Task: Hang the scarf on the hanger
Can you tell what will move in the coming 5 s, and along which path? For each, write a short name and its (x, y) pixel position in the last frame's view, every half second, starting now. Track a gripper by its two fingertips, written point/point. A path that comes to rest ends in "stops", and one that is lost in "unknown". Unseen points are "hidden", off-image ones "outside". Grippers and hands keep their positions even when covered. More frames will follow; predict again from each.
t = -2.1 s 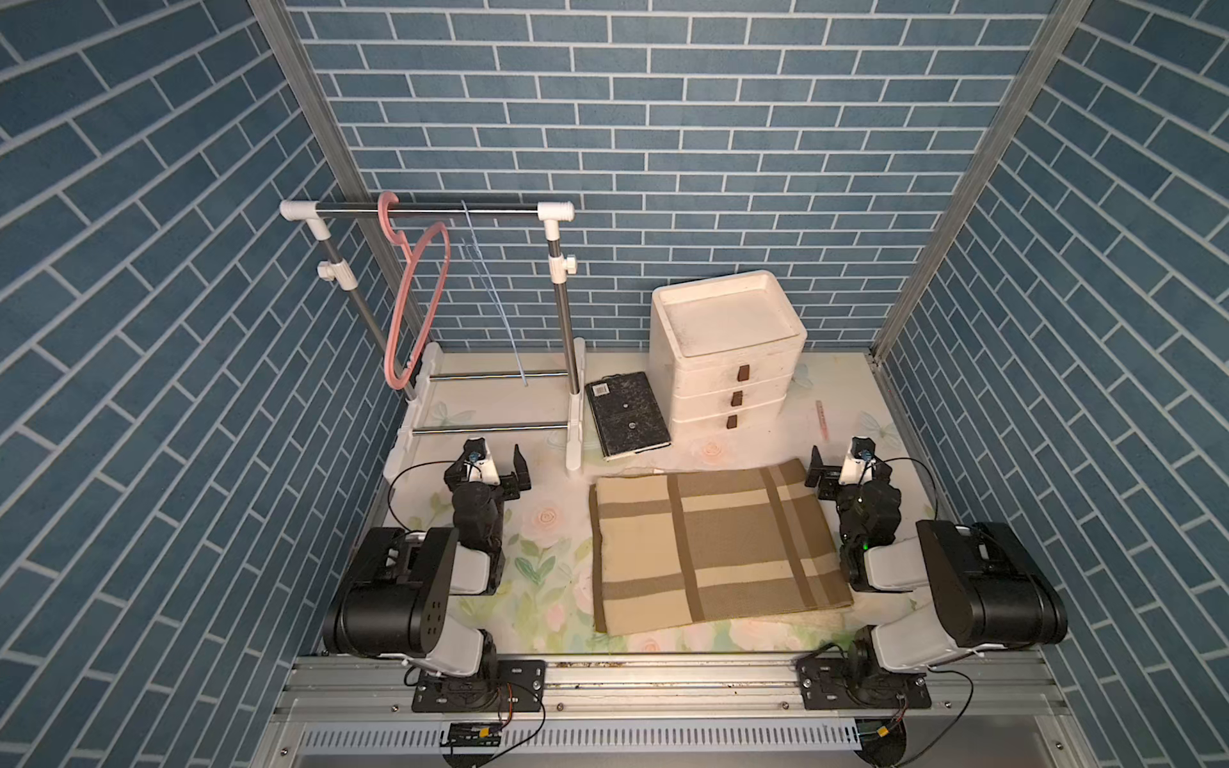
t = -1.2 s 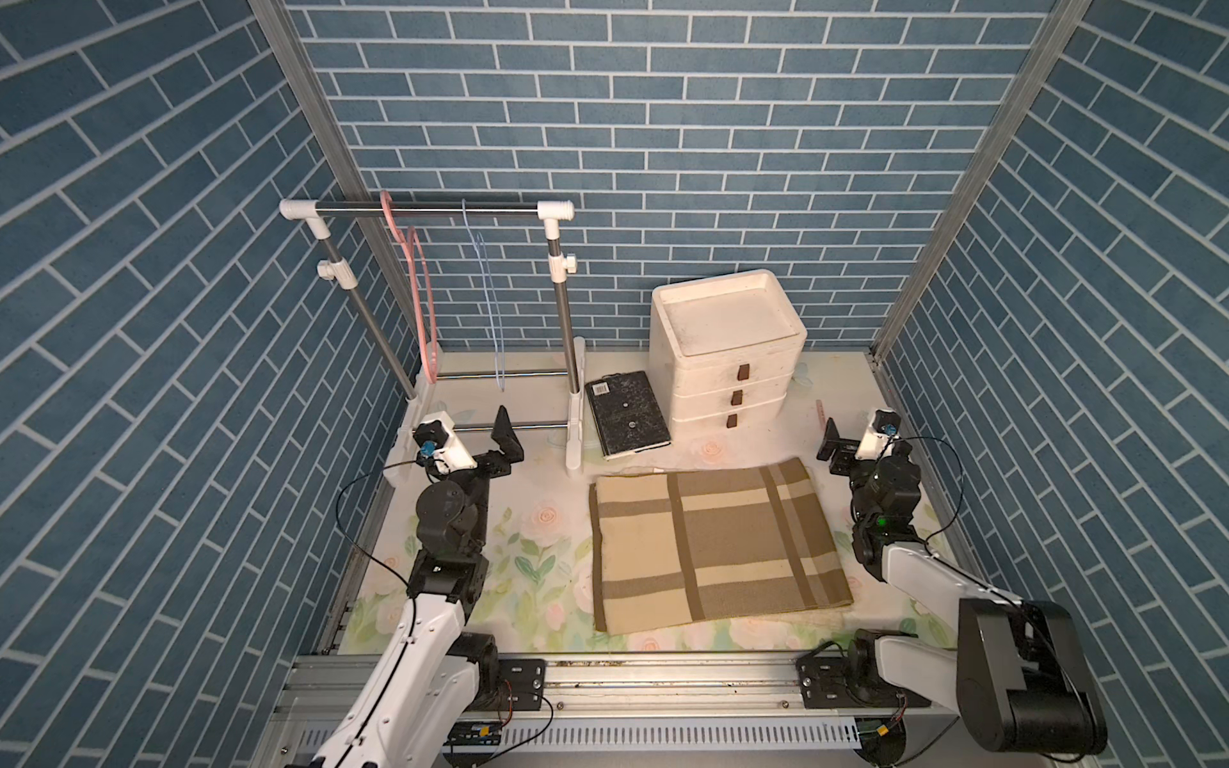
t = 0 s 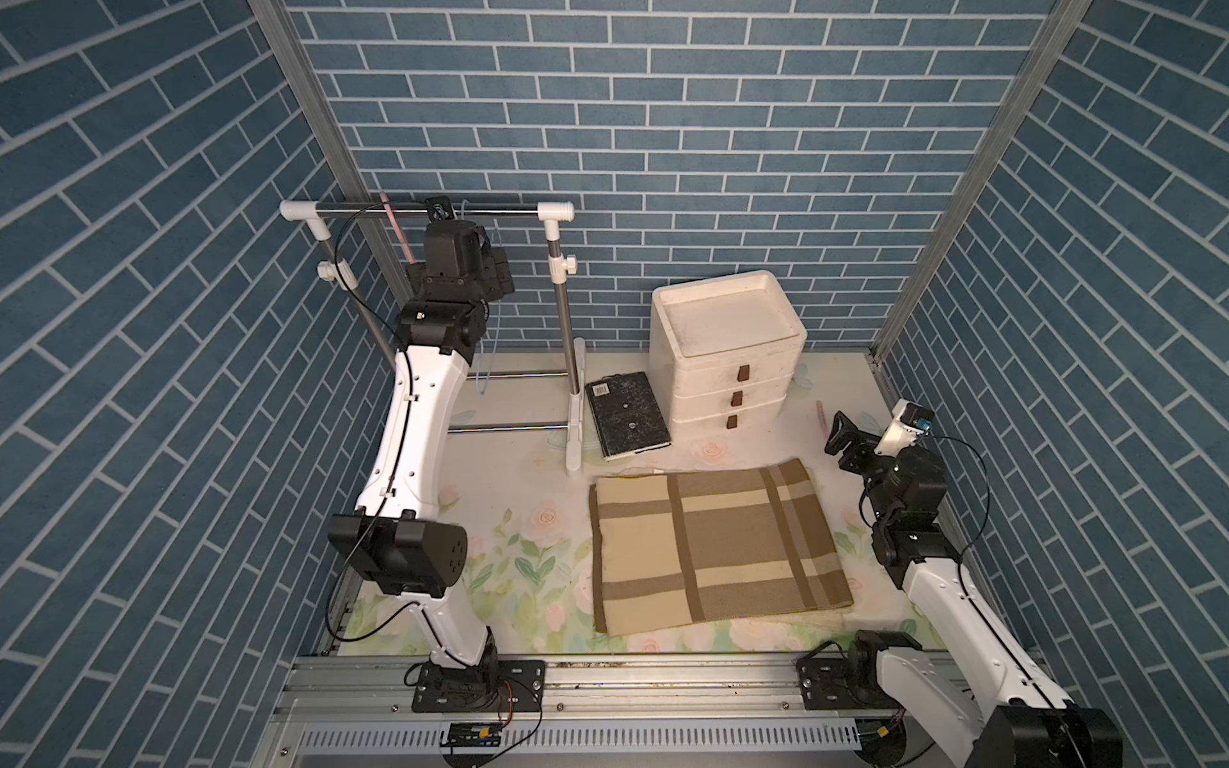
light blue wire hanger: (478, 300) (476, 298) (478, 294) (465, 319) (486, 367) (540, 413) (609, 440) (627, 457) (631, 463) (635, 466) (646, 476)
robot's left gripper: (430, 270)/(488, 259) (459, 276)/(482, 273) (474, 276)/(477, 276) (465, 284)/(467, 284) (494, 342)/(496, 342) (544, 409)/(545, 409) (617, 443)/(618, 443) (638, 445)/(640, 445) (639, 456)/(640, 456) (640, 464)/(641, 465) (653, 476)/(654, 477)
robot's right gripper: (838, 414)/(885, 429) (838, 413)/(885, 430) (837, 414)/(883, 431) (834, 419)/(879, 435) (806, 419)/(848, 430) (798, 473)/(839, 492) (793, 514)/(833, 538) (779, 521)/(812, 543) (760, 522)/(794, 544) (757, 441)/(776, 467) (673, 402)/(682, 424)

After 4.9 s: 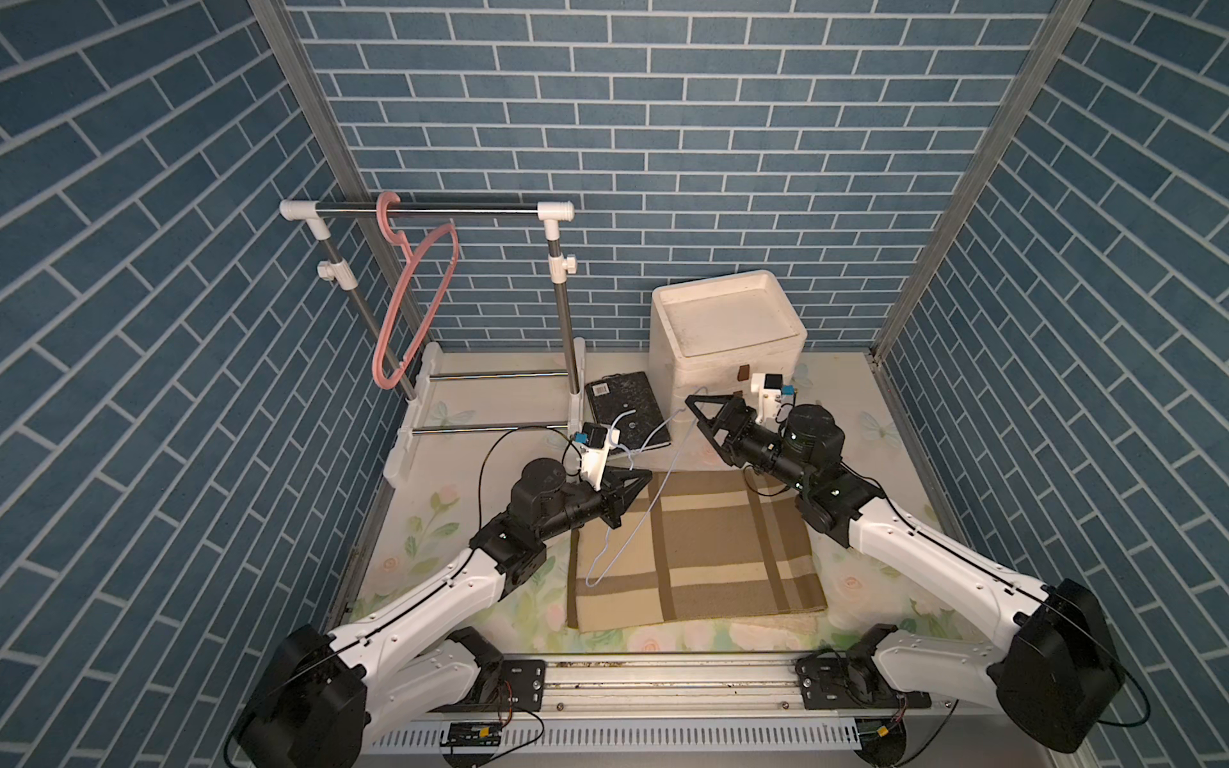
light blue wire hanger: (643, 474) (652, 479) (661, 479) (664, 476) (664, 476) (664, 476) (663, 486) (667, 501) (667, 516) stops
robot's left gripper: (650, 475)/(651, 475) (658, 476)/(659, 477) (646, 464)/(668, 480) (624, 447)/(657, 468) (649, 434)/(662, 442) (650, 442)/(663, 450) (656, 448)/(658, 449) (643, 463)/(646, 463) (639, 478)/(641, 478) stops
robot's right gripper: (688, 400)/(698, 422) (651, 422)/(656, 434) (658, 427)/(659, 429) (669, 422)/(670, 424) (668, 424)/(669, 425) (669, 425)/(670, 427) (673, 426)/(675, 430) (741, 427)/(763, 436) (780, 500)/(808, 514) (776, 525)/(796, 535) (762, 512)/(781, 520)

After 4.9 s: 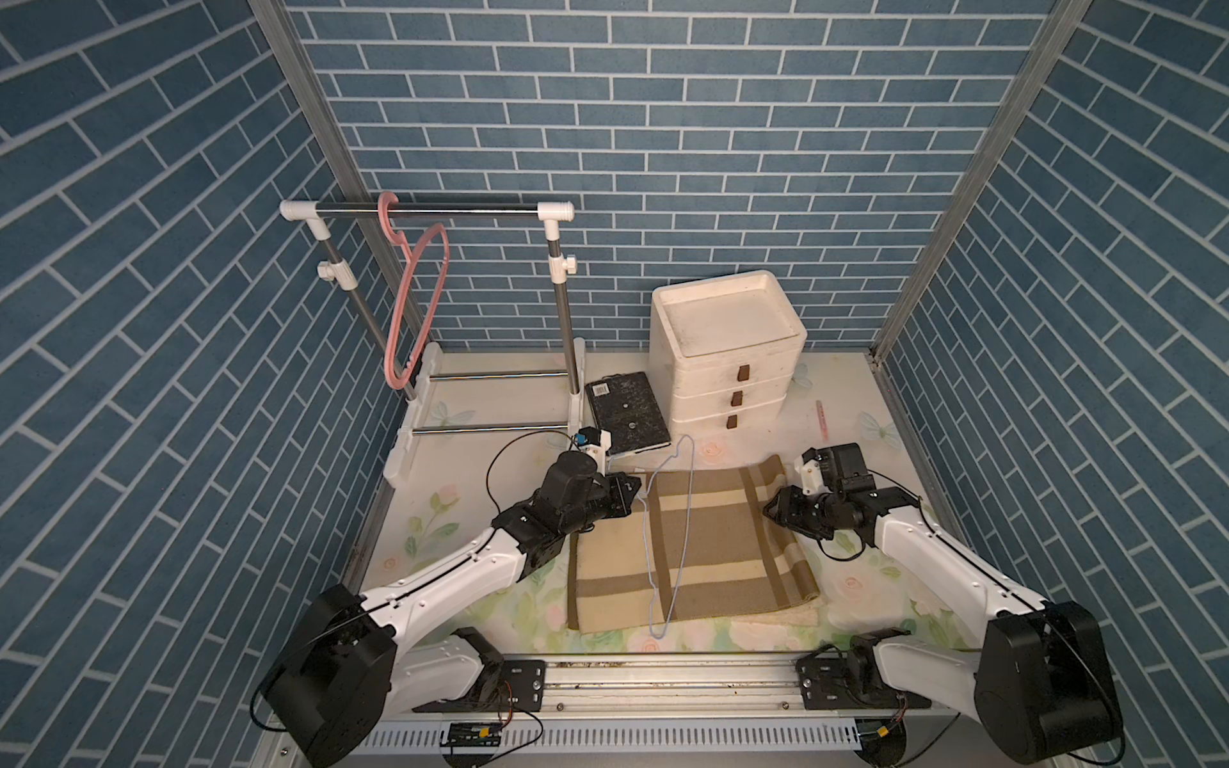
brown plaid scarf: (689, 545) (689, 545) (689, 545) (691, 545) (686, 545) (653, 543) stops
robot's right gripper: (763, 512)/(782, 520) (766, 521)/(788, 527) (771, 521)/(791, 527) (768, 539)/(788, 546) (758, 533)/(760, 533) (694, 502)/(695, 503) (666, 522)/(667, 523) (654, 529)/(660, 535) (674, 474)/(689, 489) (658, 480)/(670, 492) (659, 483)/(660, 484)

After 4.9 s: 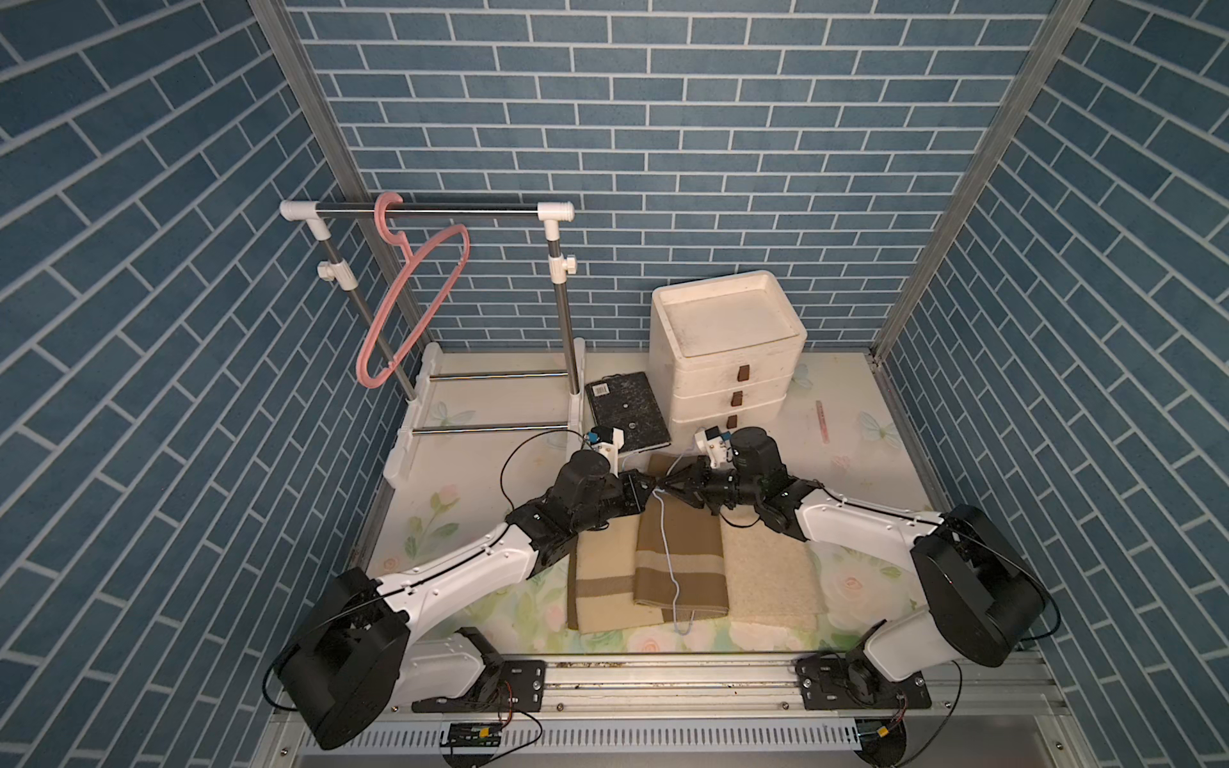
brown plaid scarf: (649, 545) (649, 545) (649, 545) (649, 545) (647, 544) (638, 545) (624, 548) stops
robot's left gripper: (653, 480)/(656, 479) (601, 466)/(626, 461) (608, 504)/(629, 494) (640, 510)/(657, 503) (666, 515)/(669, 515) (626, 500)/(628, 500) (578, 511)/(580, 510) (574, 513)/(576, 512) (561, 529)/(568, 526) (557, 488)/(582, 477) (636, 457)/(655, 452)

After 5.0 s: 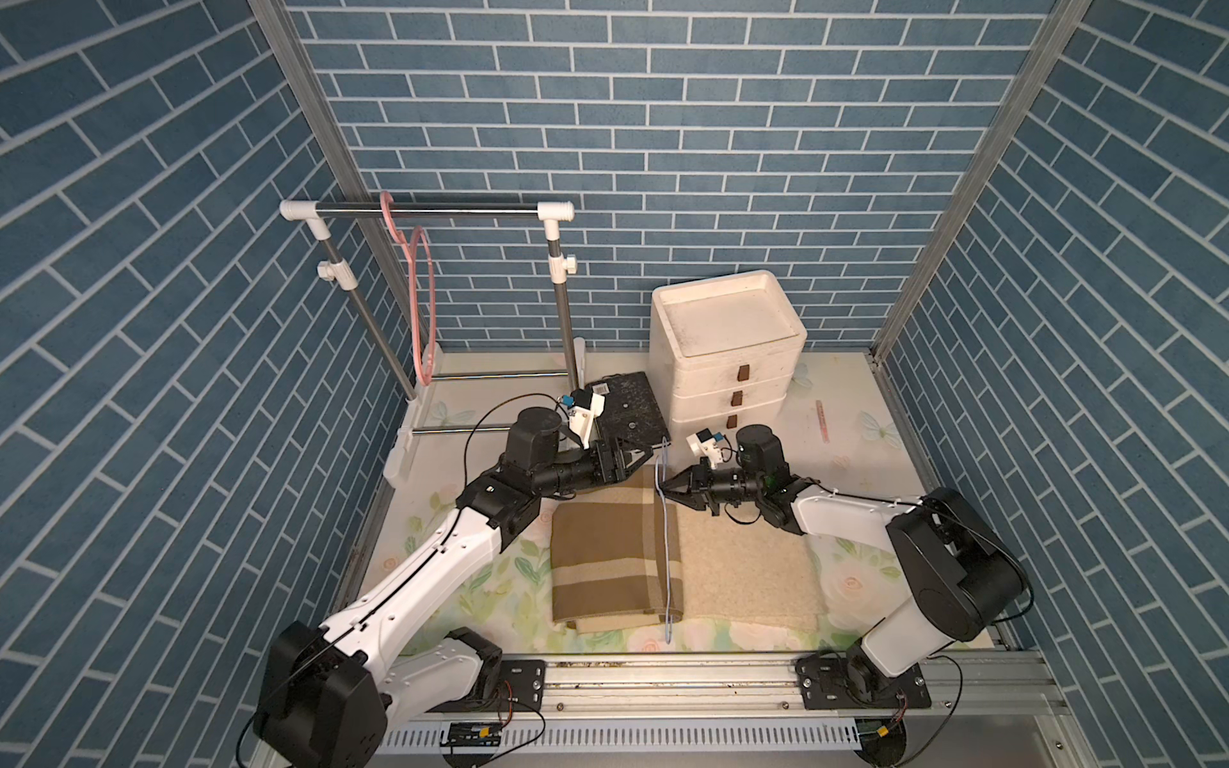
light blue wire hanger: (666, 532) (666, 532) (663, 504) (656, 476) (652, 465) (660, 470) (668, 458) (644, 417) (599, 369) (579, 359) (573, 365)
brown plaid scarf: (616, 549) (616, 549) (614, 546) (613, 535) (615, 526) (618, 528) (621, 518) (617, 472) (593, 416) (570, 409) (573, 427)
robot's left gripper: (632, 456)/(651, 451) (664, 468)/(674, 465) (666, 461)/(668, 460) (642, 400)/(644, 398) (635, 392)/(637, 391) (624, 393)/(632, 388) (565, 382)/(583, 371) (543, 383)/(566, 380) (500, 413)/(542, 405) (486, 410)/(531, 404) (513, 336)/(556, 355)
robot's right gripper: (658, 489)/(659, 490) (658, 489)/(659, 490) (658, 479)/(660, 480) (662, 434)/(680, 434) (636, 473)/(653, 464) (649, 483)/(651, 482) (672, 488)/(673, 487) (647, 431)/(649, 430) (596, 382)/(597, 382) (572, 374)/(573, 373) (570, 385)/(572, 385)

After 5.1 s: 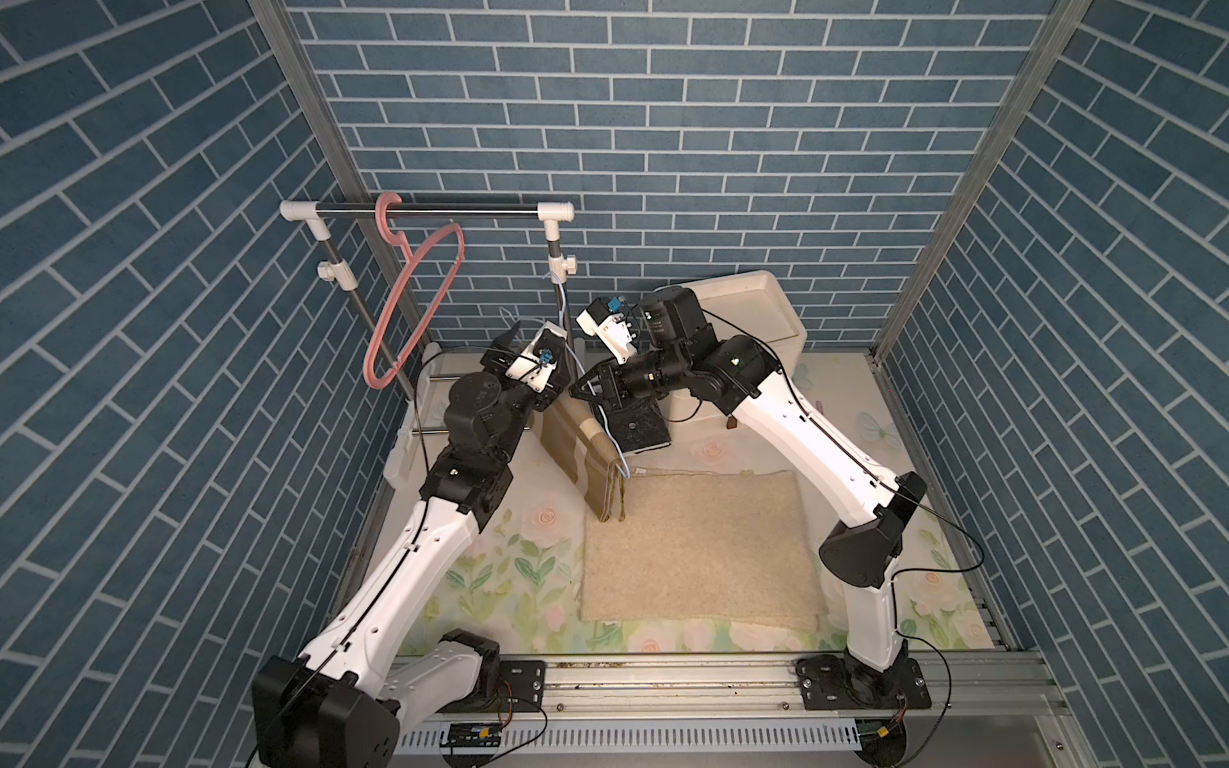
light blue wire hanger: (572, 367) (574, 372) (574, 379) (573, 383) (567, 379) (563, 378) (564, 374) (558, 368) (539, 351) (529, 312) (543, 287)
brown plaid scarf: (574, 434) (569, 442) (573, 452) (584, 456) (580, 460) (575, 463) (584, 457) (579, 450) (559, 434) (542, 383) (555, 353)
robot's left gripper: (519, 324)/(560, 347) (516, 311)/(546, 334) (535, 319)/(550, 334) (540, 323)/(543, 326) (529, 327)/(532, 330) (526, 328)/(529, 330) (524, 328)/(527, 330) (520, 326)/(523, 329) (478, 349)/(526, 372) (437, 392)/(498, 393) (425, 417)/(485, 411)
robot's right gripper: (569, 393)/(570, 392) (573, 397)/(575, 396) (572, 405)/(573, 405) (577, 402)/(579, 401) (603, 396)/(615, 385) (593, 420)/(614, 399) (584, 429)/(610, 399) (596, 421)/(598, 420) (587, 404)/(589, 403) (562, 365)/(564, 364) (565, 336)/(567, 335)

